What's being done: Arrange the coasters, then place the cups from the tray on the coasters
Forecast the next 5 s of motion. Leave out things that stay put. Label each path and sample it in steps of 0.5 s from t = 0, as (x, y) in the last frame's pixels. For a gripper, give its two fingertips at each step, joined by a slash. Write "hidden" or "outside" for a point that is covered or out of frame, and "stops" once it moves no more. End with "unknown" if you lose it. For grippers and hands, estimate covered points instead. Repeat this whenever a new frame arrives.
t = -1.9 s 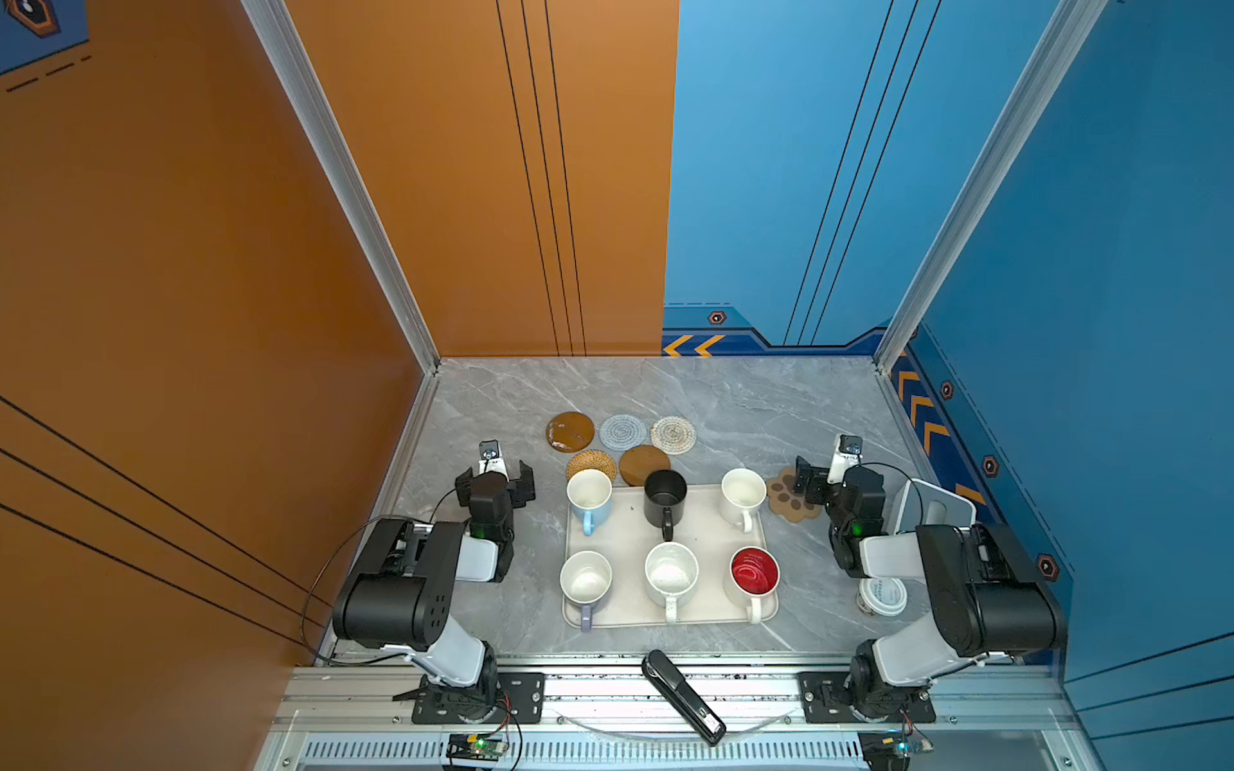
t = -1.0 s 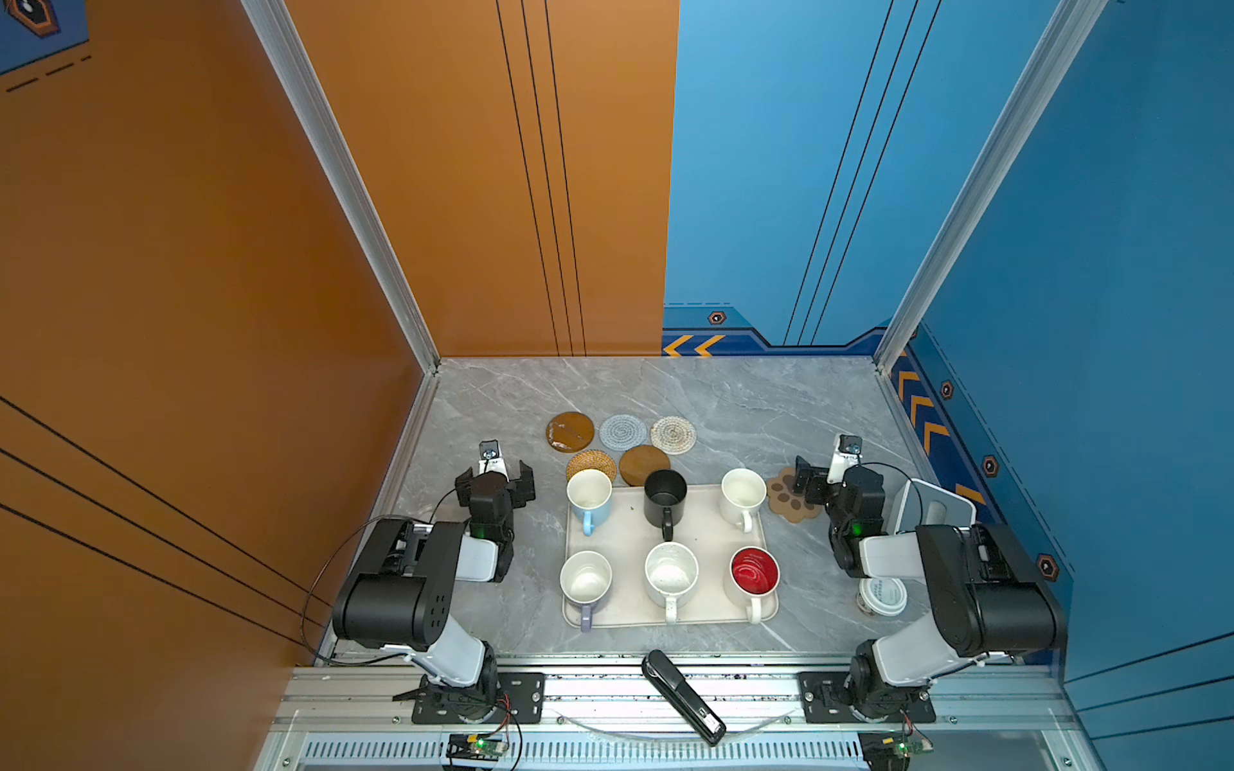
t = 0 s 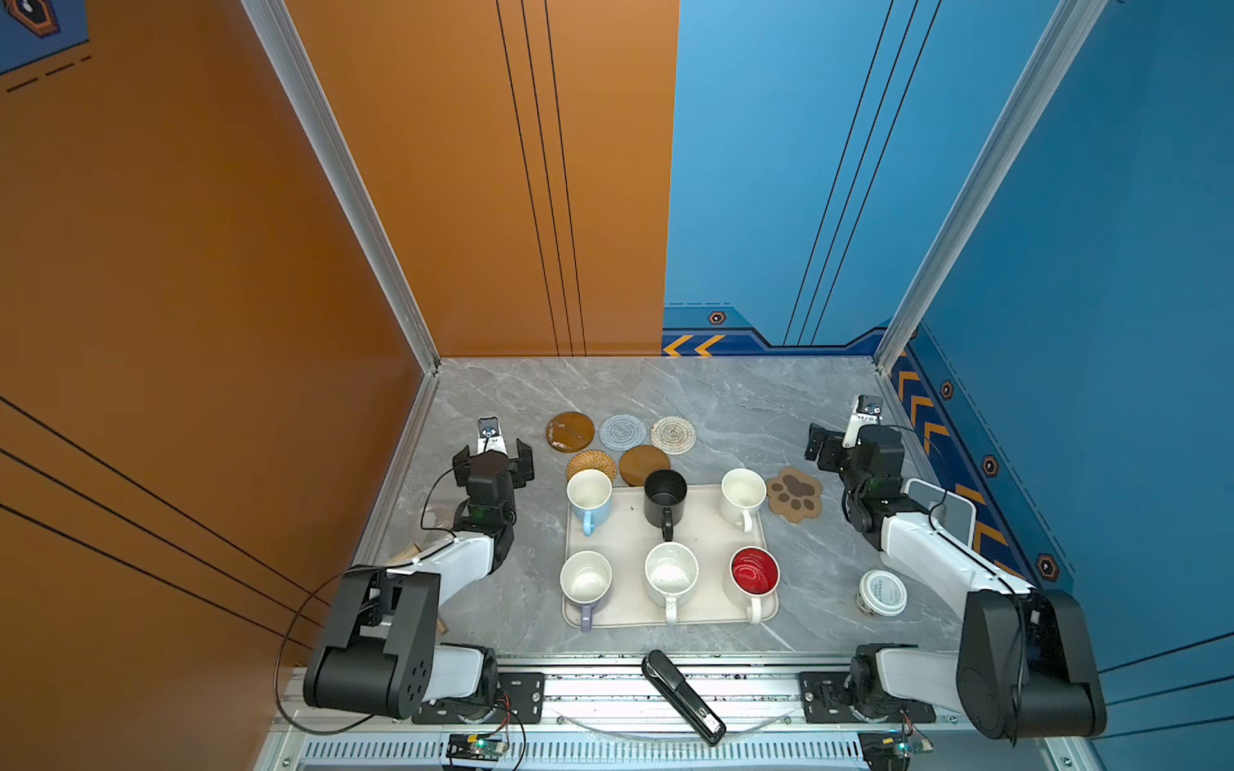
paw-shaped cork coaster: (794, 493) (794, 493) (794, 493) (794, 493) (794, 493) (794, 493) (794, 493) (798, 483) (797, 468) (794, 456) (792, 449)
robot's left gripper: (471, 448)/(517, 442) (489, 412)/(535, 408) (522, 441)/(567, 440) (530, 454)/(575, 453) (535, 457)/(580, 454) (540, 456)/(584, 454) (542, 456)/(586, 454) (546, 453)/(590, 452) stops
robot's right gripper: (814, 427)/(864, 435) (796, 433)/(822, 436) (782, 489)/(800, 491) (792, 514)/(813, 516) (793, 521)/(813, 523) (789, 526)/(807, 528) (787, 523)/(806, 526) (790, 508)/(808, 511) (787, 490)/(803, 493) (782, 474)/(798, 477) (781, 470)/(796, 472)

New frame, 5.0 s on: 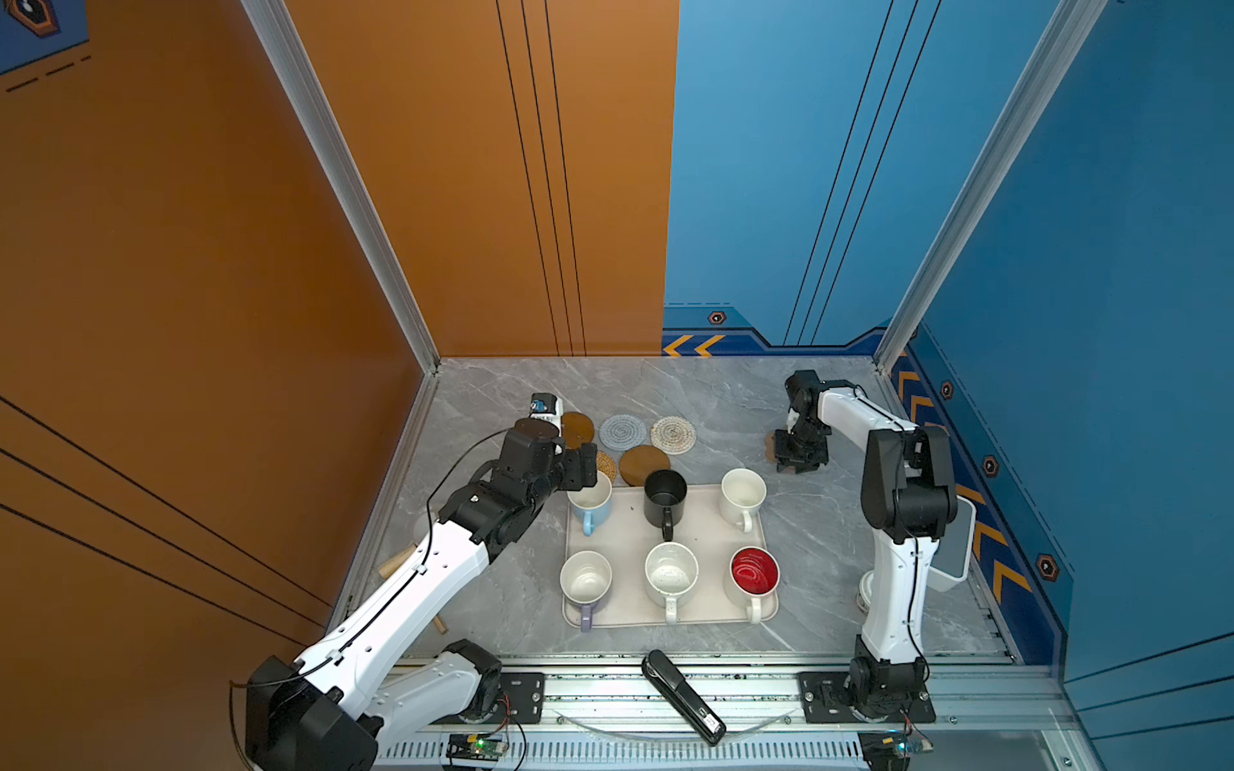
speckled white woven coaster: (673, 436) (673, 436) (673, 436) (673, 436) (673, 436) (688, 437) (714, 444) (730, 447) (737, 446) stops
robot's right gripper: (781, 470)/(796, 472) (769, 433)/(784, 435) (715, 408)/(716, 408) (679, 424)/(679, 424) (678, 434)/(679, 434) (697, 433)/(697, 433) (724, 443)/(724, 443) (735, 447)/(736, 447) (744, 445)/(745, 445) stops

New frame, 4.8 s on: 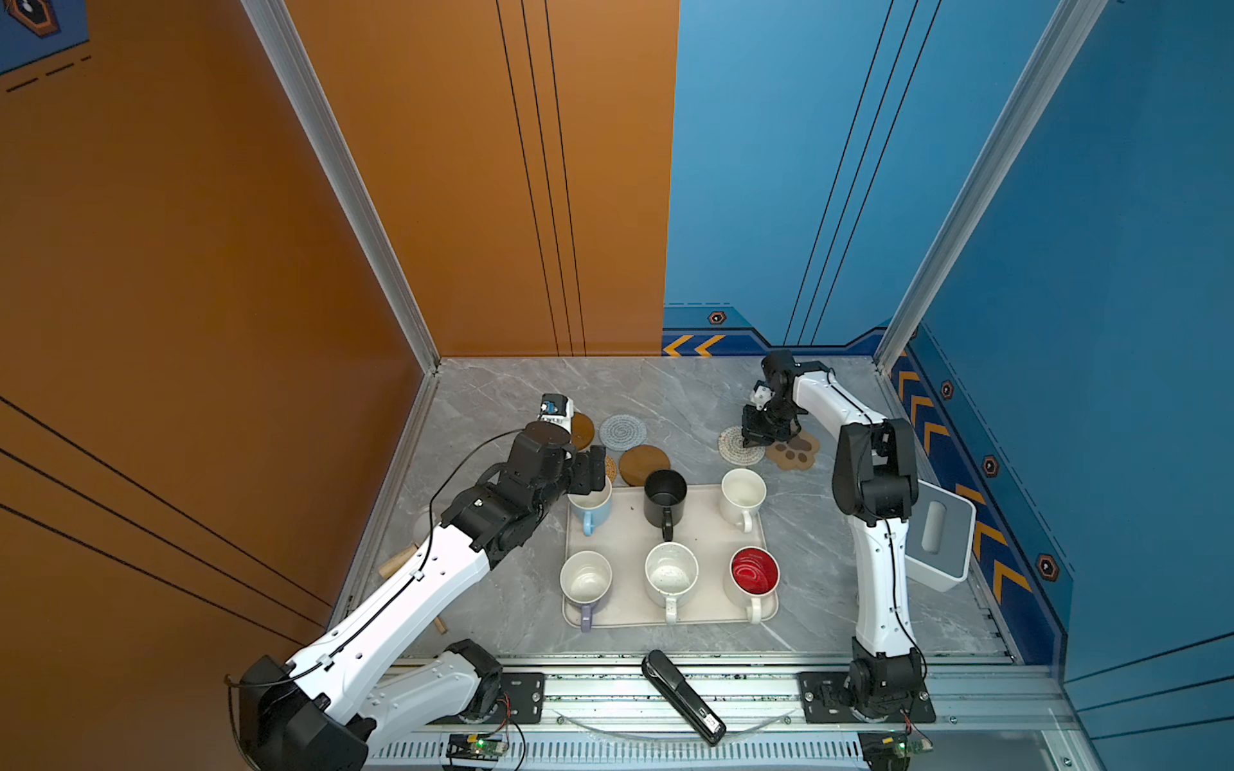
tan rattan coaster: (592, 468) (592, 468) (592, 468) (592, 468) (592, 468) (592, 468) (588, 470) (574, 471) (549, 469) stops
robot's left gripper: (559, 447)/(605, 451) (557, 447)/(602, 449) (565, 412)/(602, 418) (578, 400)/(583, 401) (590, 442)/(591, 442) (596, 468)/(596, 468) (594, 469)/(594, 469) (569, 466)/(569, 465) (550, 465)/(550, 465) stops
robot's right gripper: (747, 445)/(747, 445) (745, 425)/(746, 426) (716, 417)/(717, 417) (704, 423)/(705, 424) (715, 415)/(716, 415) (710, 419)/(710, 420) (709, 418)/(710, 418) (710, 418)/(710, 418) (708, 419)/(709, 419) (704, 418)/(704, 418) (689, 407)/(690, 407)

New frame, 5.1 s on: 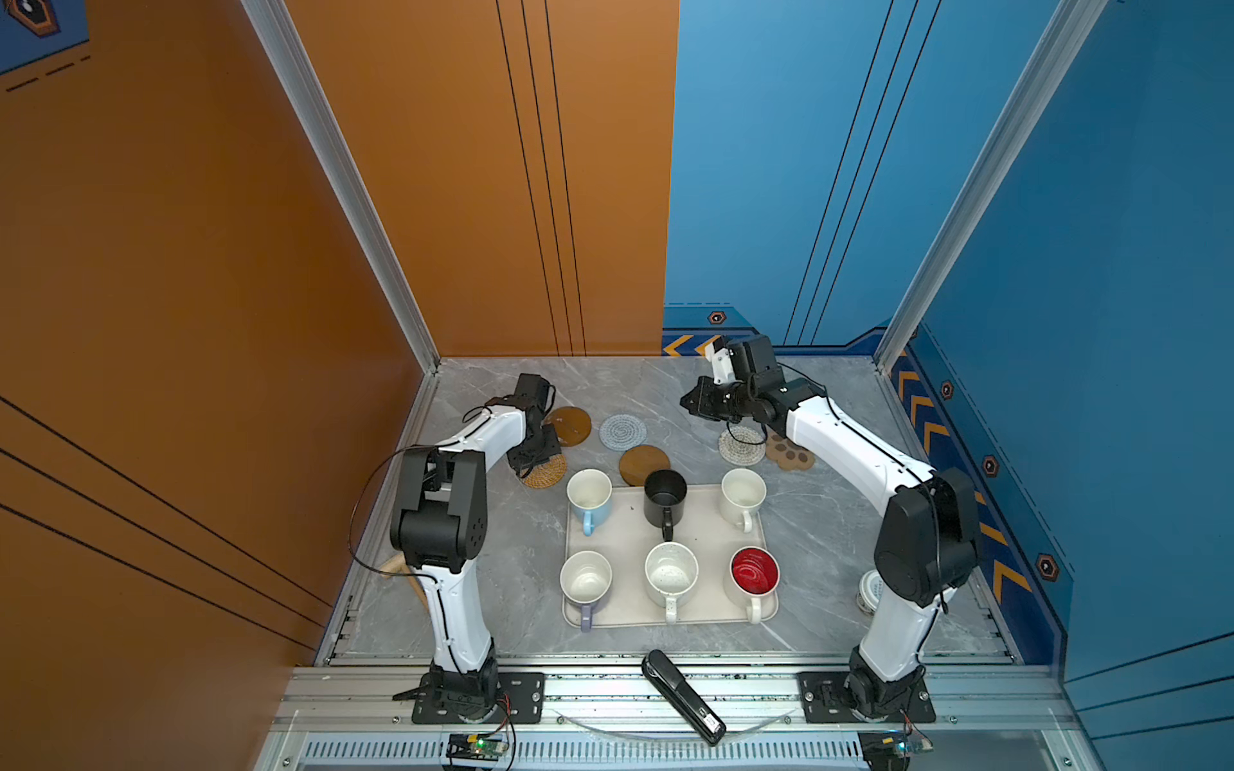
round matte wooden coaster: (644, 466) (644, 466) (644, 466) (644, 466) (644, 466) (657, 465) (674, 465) (694, 463) (704, 463) stops
robot's left gripper: (541, 459)/(542, 459) (580, 435)/(581, 435) (614, 446)/(615, 446) (619, 452)/(619, 452) (617, 463)/(618, 463) (627, 468)/(628, 468) (650, 468)/(650, 468) (670, 462)/(670, 462) stops
robot's right gripper: (683, 402)/(684, 402) (655, 403)/(655, 403) (656, 415)/(657, 416) (665, 411)/(665, 411) (665, 412)/(666, 412) (670, 410)/(671, 410) (685, 418)/(685, 418) (700, 417)/(701, 417) (720, 427)/(720, 428) (738, 442)/(738, 443) (741, 459)/(742, 459)

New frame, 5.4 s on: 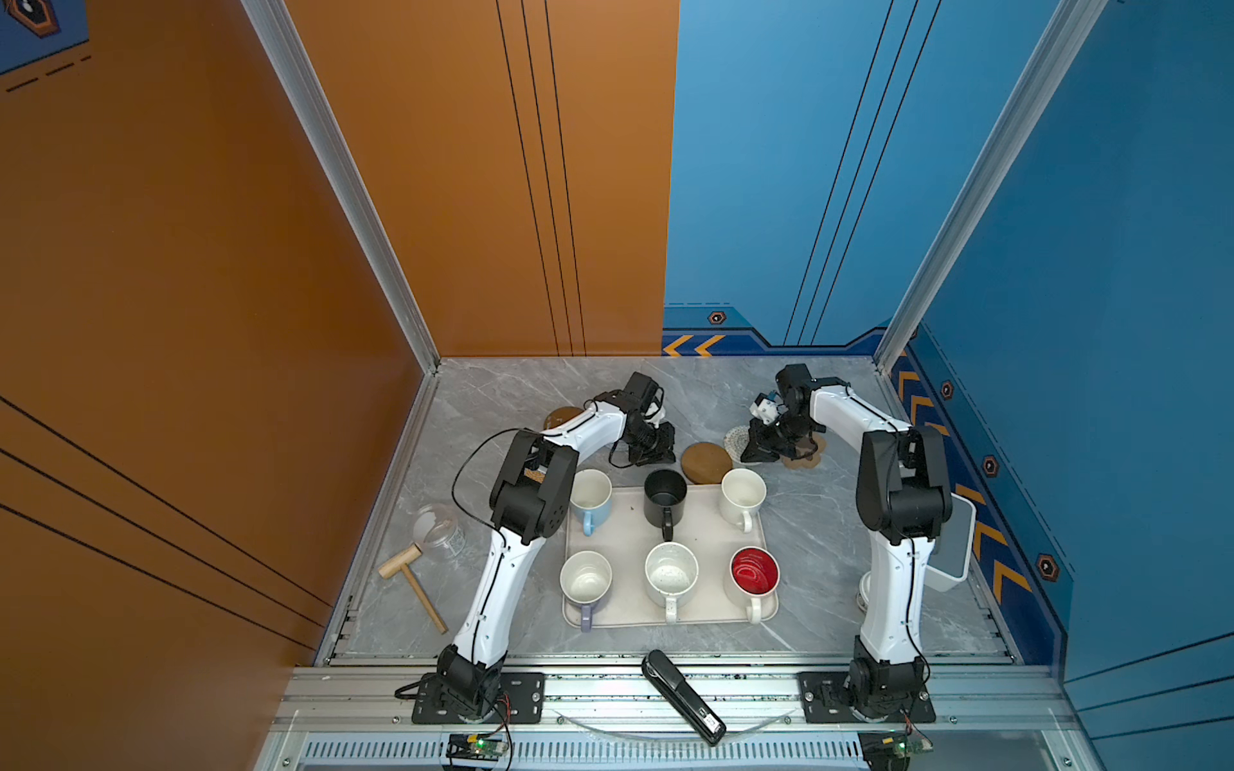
robot's left gripper: (676, 460)/(677, 460) (681, 462)/(681, 462) (684, 462)/(685, 462) (686, 455)/(686, 455) (684, 451)/(684, 451) (681, 449)/(681, 448) (674, 425)/(674, 425) (659, 437)/(659, 437) (668, 437)/(669, 437) stops
robot's right gripper: (743, 459)/(744, 460) (744, 464)/(745, 464) (740, 471)/(740, 471) (729, 471)/(730, 471) (724, 463)/(725, 464) (732, 450)/(732, 450) (760, 432)/(761, 433) (760, 443)/(760, 443) (758, 457)/(758, 457) stops

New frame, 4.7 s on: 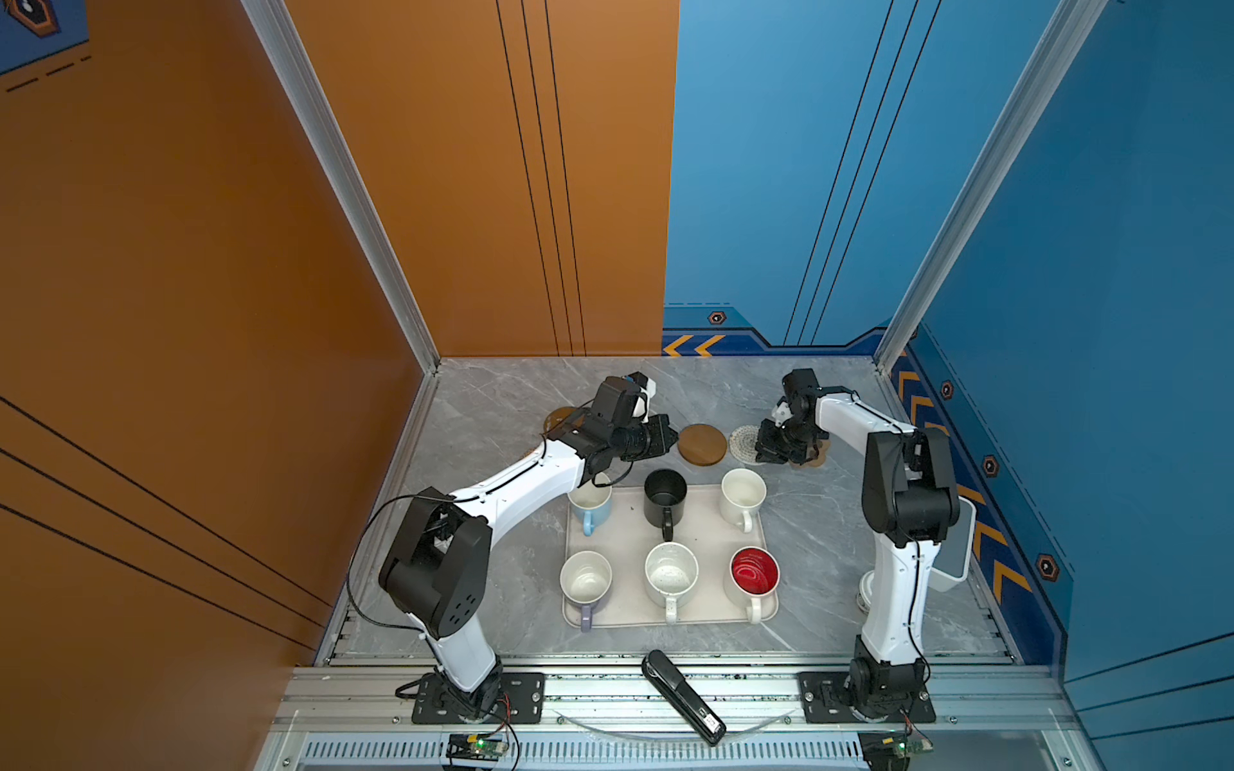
light blue woven coaster: hidden hidden (623, 432) (623, 432) (623, 432) (630, 436) (644, 445) (649, 449) stops
robot's left gripper: (679, 437)/(679, 437) (674, 435)/(674, 434) (613, 385)/(614, 385) (621, 403)/(621, 402) (627, 422)/(627, 422) (635, 428)/(635, 427) (650, 439)/(650, 439) (657, 443)/(658, 443) stops
robot's right gripper: (759, 459)/(759, 459) (758, 452)/(759, 452) (751, 408)/(752, 409) (750, 419)/(750, 419) (745, 416)/(745, 416) (745, 422)/(746, 422) (746, 428)/(747, 428) (741, 430)/(742, 430) (739, 431)/(739, 431) (757, 432)/(758, 432) (767, 441)/(768, 441)

